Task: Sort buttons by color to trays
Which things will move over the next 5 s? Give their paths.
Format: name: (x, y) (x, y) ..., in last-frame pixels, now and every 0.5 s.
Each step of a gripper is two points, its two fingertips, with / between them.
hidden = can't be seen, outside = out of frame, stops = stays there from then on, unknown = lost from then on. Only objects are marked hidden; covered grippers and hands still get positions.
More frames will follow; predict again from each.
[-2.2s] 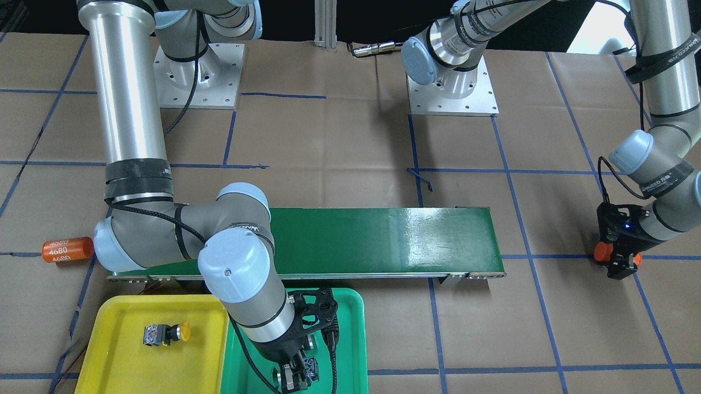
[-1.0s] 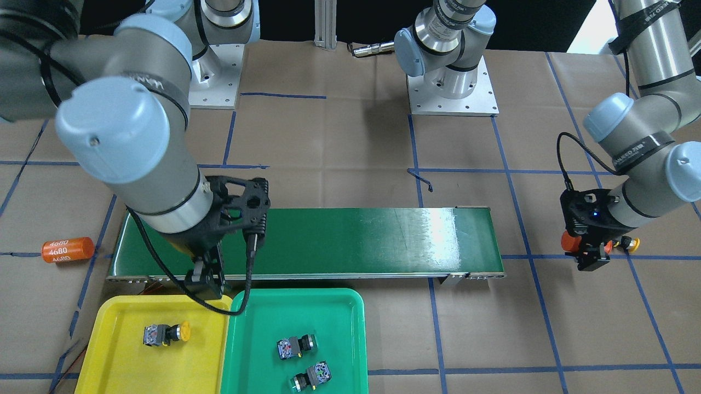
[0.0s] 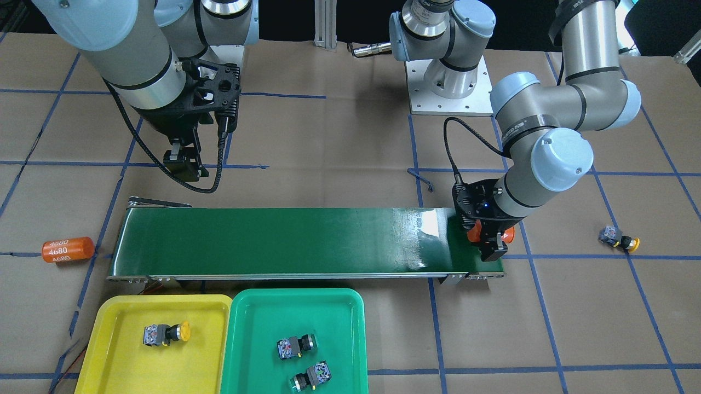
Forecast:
orange cylinder: (491, 232) (468, 232) (446, 233) (424, 233) (401, 234) (378, 235) (355, 235) (336, 235) (317, 235) (285, 235) (263, 235)
yellow-capped push button: (619, 239) (619, 239) (619, 239) (619, 239) (619, 239) (619, 239) (619, 239) (619, 239) (619, 239) (617, 233) (580, 233)
robot's left gripper: (466, 245)/(461, 223) (453, 246)/(448, 223) (456, 253)/(447, 217) (474, 254)/(463, 216) (552, 249)/(533, 212) (604, 250)/(588, 213) (617, 249)/(611, 216) (612, 249)/(613, 219) (609, 246)/(610, 225) (609, 241)/(607, 226) (572, 241)/(569, 224)
robot's right gripper: (210, 128)/(205, 175) (215, 134)/(209, 178) (215, 140)/(208, 184) (216, 144)/(210, 187) (218, 144)/(212, 187) (220, 145)/(213, 188) (220, 147)/(214, 190) (220, 153)/(214, 195) (222, 158)/(215, 200) (223, 164)/(216, 205) (223, 164)/(216, 205)

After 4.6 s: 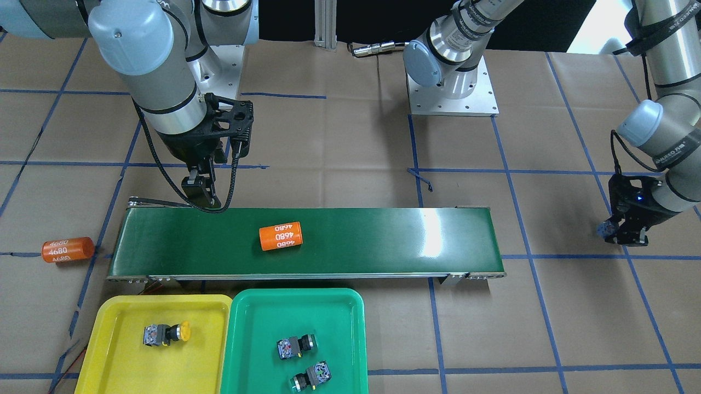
orange cylinder: (280, 235) (260, 235) (233, 235) (207, 235) (185, 235) (162, 235) (139, 234) (115, 241) (90, 254) (85, 275) (83, 292)
yellow-capped push button: (617, 232) (574, 233) (501, 234) (467, 232) (449, 231) (428, 231) (407, 232) (386, 232) (367, 232) (338, 232) (310, 232)
robot's left gripper: (607, 240)/(605, 225) (564, 241)/(561, 224) (494, 242)/(490, 224) (466, 240)/(462, 219) (471, 240)/(455, 202) (477, 199)/(443, 169) (484, 163)/(438, 144) (489, 145)/(440, 135) (487, 141)/(438, 136) stops
robot's right gripper: (223, 164)/(216, 205) (223, 164)/(216, 205) (223, 165)/(216, 206) (223, 165)/(216, 206) (223, 165)/(216, 205) (223, 165)/(216, 206) (223, 165)/(216, 206) (223, 165)/(216, 206) (223, 165)/(216, 206) (225, 170)/(219, 211) (250, 194)/(244, 234)

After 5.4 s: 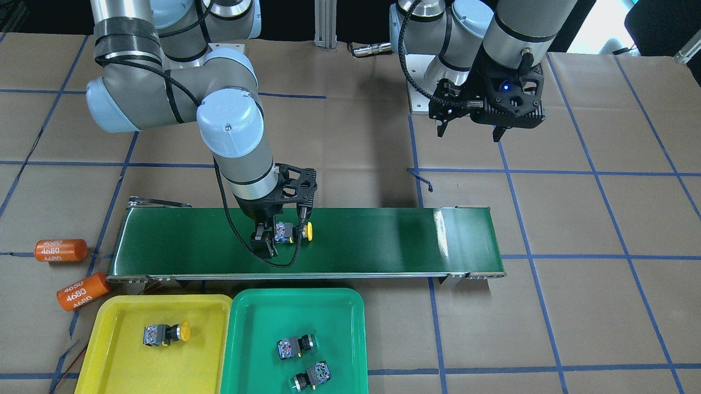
yellow-capped push button: (292, 232) (270, 232) (247, 235) (224, 238) (199, 257) (171, 317) (152, 367) (158, 389) stops
robot's right gripper: (277, 214)/(271, 253) (279, 218)/(272, 256) (251, 224)/(246, 255) (224, 233)/(221, 249) (186, 248)/(183, 266) (165, 327)/(162, 349) (154, 373)/outside (145, 340)/outside (162, 230)/(117, 275) (170, 162)/(107, 174) (184, 121)/(126, 117)

